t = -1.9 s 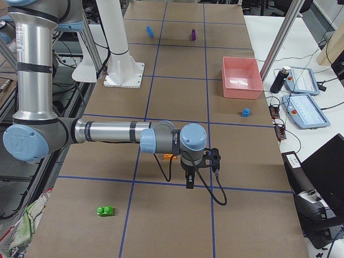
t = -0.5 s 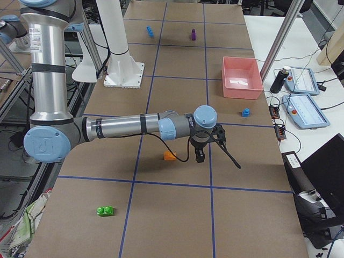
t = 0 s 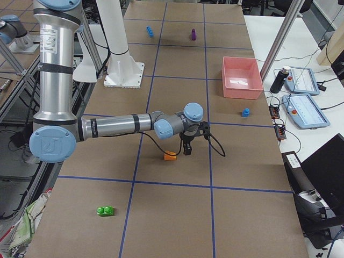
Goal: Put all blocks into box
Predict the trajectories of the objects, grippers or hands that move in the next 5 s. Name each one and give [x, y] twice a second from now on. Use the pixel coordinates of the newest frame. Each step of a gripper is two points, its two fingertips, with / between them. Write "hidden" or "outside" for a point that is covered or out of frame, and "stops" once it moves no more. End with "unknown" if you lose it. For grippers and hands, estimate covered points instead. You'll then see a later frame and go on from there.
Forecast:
orange block: [170, 156] [170, 156] [170, 156] [171, 155] [177, 147] [191, 131] [207, 112] [221, 94] [227, 80] [231, 69] [230, 63]
robot's left gripper: outside/[195, 0] outside/[195, 0] outside/[195, 0] outside/[195, 0] [198, 0]/[195, 4] [199, 9]/[195, 12] [200, 17]/[194, 21] [199, 24]/[191, 28] [197, 30]/[189, 33] [198, 33]/[190, 36] [198, 33]/[190, 36]
robot's right gripper: [183, 139]/[185, 153] [170, 145]/[172, 159] [168, 149]/[170, 163] [168, 154]/[169, 159] [173, 145]/[174, 151] [187, 131]/[188, 137] [204, 113]/[206, 118] [218, 93]/[220, 98] [224, 76]/[225, 81] [228, 68]/[229, 73] [227, 63]/[228, 67]

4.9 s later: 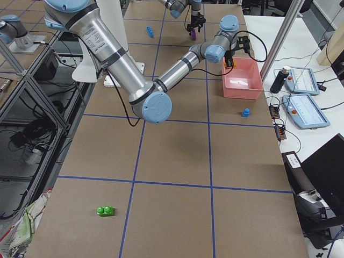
orange block: [230, 64] [232, 61] [233, 59] [236, 60] [241, 65] [240, 71] [233, 80] [232, 81] hidden hidden hidden
purple block: [193, 34] [194, 35] [194, 34] [192, 32] [192, 31] [194, 29] [202, 27] [214, 27] [233, 36] [237, 42] [238, 49]
robot's left gripper: [198, 33]/[190, 36] [198, 34]/[191, 37] [195, 35]/[192, 36] [192, 34]/[189, 35] [192, 33]/[189, 34] [194, 31]/[191, 32] [201, 28]/[199, 29] [213, 29]/[211, 30] [232, 37]/[231, 39] [238, 47]/[237, 49] [239, 53]/[238, 55]
robot's right gripper: [227, 63]/[228, 68] [228, 59]/[229, 64] [229, 58]/[230, 63] [235, 58]/[236, 62] [243, 61]/[244, 65] [241, 68]/[242, 73] [242, 64]/[245, 74] [243, 80]/[249, 90] [244, 99]/[251, 109] [249, 104]/[254, 115] [247, 103]/[250, 113]

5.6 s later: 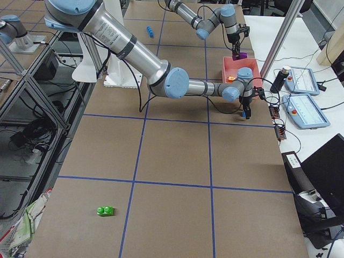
purple block: [240, 56] hidden hidden hidden hidden [233, 73] [233, 73] [233, 73] hidden hidden [233, 73]
small blue block: [246, 113] [250, 105] [255, 97] [257, 91] [251, 86] [246, 81] [242, 83] [240, 87] stops
robot's left gripper: [239, 57]/[238, 60] [238, 58]/[237, 61] [238, 56]/[237, 62] [238, 52]/[237, 57] [232, 40]/[231, 45] [216, 27]/[213, 31] [197, 21]/[194, 25] [179, 25]/[175, 30] [164, 27]/[158, 31] [157, 27]/[150, 31] [153, 28]/[146, 32]
robot's right gripper: [245, 109]/[248, 119] [246, 113]/[247, 117] [252, 106]/[253, 110] [259, 82]/[260, 87] [254, 66]/[255, 70] [249, 68]/[250, 71] [246, 67]/[249, 75] [242, 71]/[245, 81] [237, 79]/[238, 91] [230, 96]/[230, 110] [219, 109]/[219, 124]

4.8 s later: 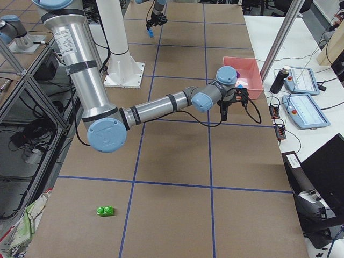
long blue block: [150, 32] [150, 32] [150, 32] [150, 31] [150, 29] [151, 28] [161, 24] [180, 20] [197, 16] [205, 13] [212, 12]
robot's left gripper: [155, 28]/[148, 31] [152, 29]/[145, 32] [152, 30]/[145, 34] [152, 31]/[146, 34] [150, 33]/[147, 35] [150, 29]/[147, 30] [159, 26]/[157, 27] [180, 21]/[179, 22] [198, 18]/[198, 19] [208, 14]/[208, 15] [212, 13]/[211, 13]
robot's right gripper: [224, 105]/[224, 119] [215, 112]/[215, 127] [206, 120]/[206, 136] [203, 124]/[203, 140] [201, 128]/[201, 144] [195, 137]/[196, 154] [180, 153]/[181, 170] [152, 171]/[152, 189] [125, 191]/[125, 210] [111, 201]/[112, 220] [107, 201]/[107, 220]

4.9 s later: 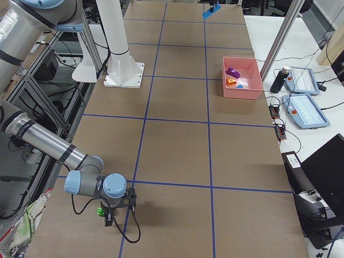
long blue block: [211, 11] [216, 16] [222, 20] [226, 28] [230, 46] [234, 64] [236, 77] stops
green block: [105, 211] [106, 211] [107, 211] [112, 212] [126, 214] [141, 217] [160, 206] [189, 161] [218, 116] [237, 83] [237, 81]
robot's left gripper: [211, 13]/[211, 13] [214, 12]/[214, 13] [223, 17]/[223, 18] [227, 31]/[228, 32] [240, 45]/[241, 47] [244, 53]/[245, 54] [238, 56]/[241, 59] [235, 46]/[239, 51] [233, 32]/[237, 38] [224, 20]/[225, 27] [213, 12]/[212, 20]
robot's right gripper: [108, 201]/[108, 221] [108, 200]/[107, 219] [107, 207]/[106, 214] [110, 205]/[110, 213] [114, 214]/[114, 221] [130, 220]/[130, 228] [165, 207]/[167, 215] [205, 164]/[208, 170] [224, 113]/[227, 117] [237, 79]/[239, 82] [242, 72]/[244, 76]

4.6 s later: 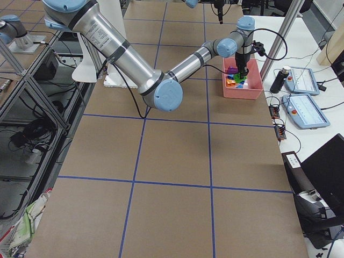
green block: [240, 77] [237, 82] [234, 86] stops
robot's left gripper: [221, 17]/[221, 25] [212, 12]/[210, 19] [210, 10]/[209, 18] [210, 11]/[208, 19] [207, 10]/[206, 19] [203, 5]/[201, 13] outside/[195, 2] outside stops
robot's right gripper: [240, 75]/[242, 79] [242, 72]/[243, 75] [237, 69]/[240, 76] [234, 79]/[238, 87] [243, 93]/[247, 105] [226, 124]/[232, 138] [199, 141]/[204, 158] [186, 148]/[188, 166] [181, 153]/[182, 172] [177, 163]/[178, 183] [177, 166]/[177, 186]

